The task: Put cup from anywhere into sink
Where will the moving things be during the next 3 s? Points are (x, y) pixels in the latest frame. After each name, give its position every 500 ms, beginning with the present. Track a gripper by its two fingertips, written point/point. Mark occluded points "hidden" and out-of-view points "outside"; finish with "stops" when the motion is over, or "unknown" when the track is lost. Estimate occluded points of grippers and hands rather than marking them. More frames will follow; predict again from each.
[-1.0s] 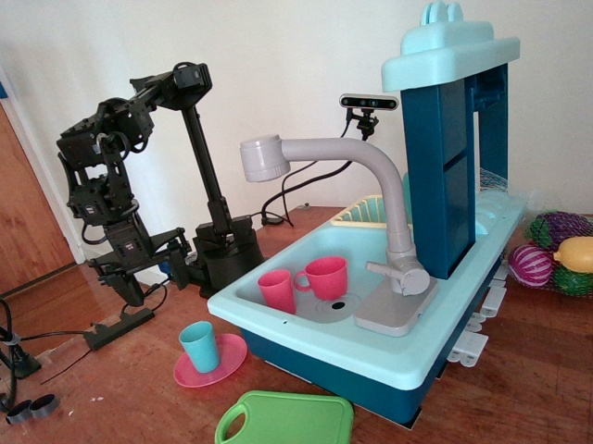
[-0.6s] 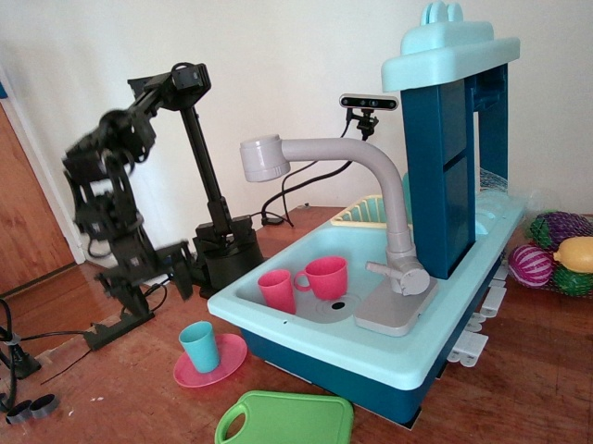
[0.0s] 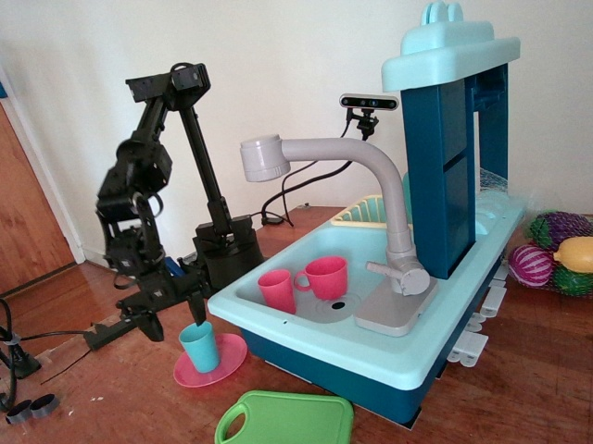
blue plastic cup: (200, 347) (204, 341) (201, 344) (197, 348) (197, 342) (192, 305) (187, 268)
black robot gripper: (159, 341)/(200, 326) (172, 344)/(211, 328) (170, 356)/(205, 339) (173, 356)/(188, 349) (177, 349)/(185, 344) (173, 311)/(181, 306) (170, 273)/(176, 268)

